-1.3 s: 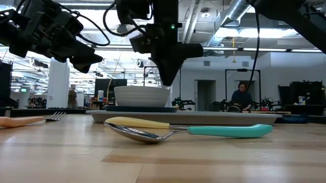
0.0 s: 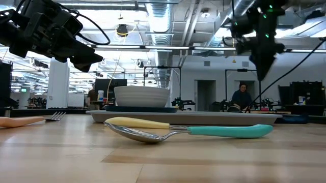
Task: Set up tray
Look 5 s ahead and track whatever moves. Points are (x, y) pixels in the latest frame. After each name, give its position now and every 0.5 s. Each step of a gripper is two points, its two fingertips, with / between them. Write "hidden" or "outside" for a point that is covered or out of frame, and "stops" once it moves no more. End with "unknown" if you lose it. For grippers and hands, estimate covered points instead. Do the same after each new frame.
dark blue cloth napkin: (291, 119) (291, 119) (291, 119) (291, 119) (291, 119) (293, 119) (298, 119) (293, 117) (273, 105) (249, 80) (226, 61)
robot's right gripper: (261, 81)/(260, 81) (276, 103)/(275, 103) (280, 104)/(278, 104) (273, 104)/(271, 104) (277, 104)/(272, 104) (293, 125)/(287, 125) (296, 124)/(290, 124) (293, 122)/(293, 122) (289, 96)/(289, 96) (274, 57)/(274, 57) (234, 40)/(234, 40)

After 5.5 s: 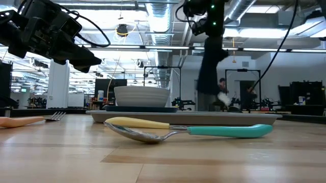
dark blue cloth napkin: (211, 67) (206, 89) (217, 99) (213, 102) (213, 107) (217, 110) (217, 110) (209, 110) (209, 110) (207, 113) (207, 113)
robot's right gripper: (215, 49)/(215, 49) (215, 72)/(215, 72) (226, 94)/(226, 94) (217, 92)/(217, 92) (223, 116)/(223, 116) (231, 114)/(231, 114) (223, 116)/(223, 116) (214, 111)/(214, 111) (210, 111)/(210, 111) (210, 111)/(210, 111) (205, 99)/(207, 101)

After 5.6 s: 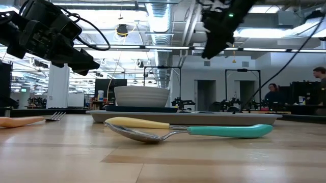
robot's left gripper: (99, 65)/(91, 60) (98, 64)/(90, 59) (98, 59)/(89, 55) (99, 56)/(90, 52) (108, 34)/(102, 24) (115, 52)/(115, 41) (107, 3)/outside (106, 30)/(110, 23) (78, 62)/(86, 59) (54, 81)/(65, 79) (45, 83)/(56, 82)
robot's right gripper: (204, 58)/(208, 59) (228, 71)/(236, 72) (204, 42)/(204, 50) (205, 38)/(196, 51) (202, 47)/(196, 54) (201, 55)/(197, 61) (198, 57)/(196, 63) (199, 59)/(195, 62) (199, 59)/(195, 62) (200, 61)/(196, 64) (200, 62)/(196, 65)

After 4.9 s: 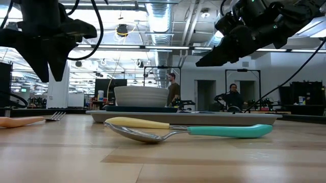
orange-handled fork: (29, 120) (29, 120) (29, 120) (29, 120) (29, 120) (29, 120) (29, 120) (30, 120) (32, 114) (41, 105) (79, 83)
robot's left gripper: (46, 82)/(56, 82) (40, 83)/(52, 83) (27, 105)/(43, 106) (32, 114)/(48, 113) (35, 113)/(51, 113) (35, 117)/(51, 117) (33, 126)/(49, 125) (32, 127)/(36, 127) (33, 126)/(36, 126) (43, 109)/(45, 108) (86, 64)/(88, 63)
robot's right gripper: (200, 62)/(196, 65) (201, 63)/(197, 66) (203, 66)/(198, 69) (203, 66)/(199, 69) (203, 66)/(199, 69) (203, 67)/(199, 70) (204, 68)/(199, 70) (204, 68)/(199, 70) (204, 68)/(199, 70) (204, 68)/(199, 70) (199, 60)/(196, 63)

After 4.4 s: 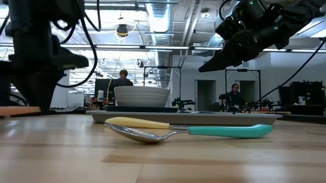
orange-handled fork: (34, 109) (71, 88) (109, 66) (141, 48) (148, 45) (157, 29) (172, 7) hidden hidden hidden hidden
robot's left gripper: (40, 113)/(42, 113) (73, 75)/(76, 74) (121, 44)/(123, 43) (151, 48)/(152, 47) (154, 43)/(155, 42) (164, 24)/(165, 23) outside outside outside outside outside
robot's right gripper: (204, 68)/(199, 70) (201, 63)/(197, 66) (196, 50)/(193, 55) (209, 39)/(205, 45) (204, 16)/(200, 25) outside/(200, 11) outside/(202, 4) outside outside outside outside

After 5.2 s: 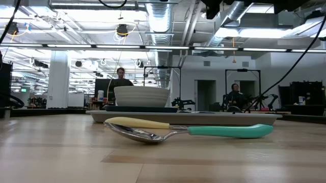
orange-handled fork: hidden hidden hidden hidden hidden (191, 20) (195, 36) (201, 55) (202, 60) (189, 77) (199, 86)
robot's left gripper: outside outside outside outside (122, 34)/(134, 29) (94, 42)/(107, 43) (89, 41)/(102, 46) (66, 62)/(80, 69) (48, 54)/(67, 57) (65, 50)/(74, 45) (81, 31)/(84, 22)
robot's right gripper: outside outside outside outside (186, 10)/(186, 14) (185, 33)/(185, 35) (187, 45)/(188, 47) (198, 66)/(200, 68) (200, 68)/(202, 70) (184, 84)/(188, 85) (199, 93)/(203, 93)

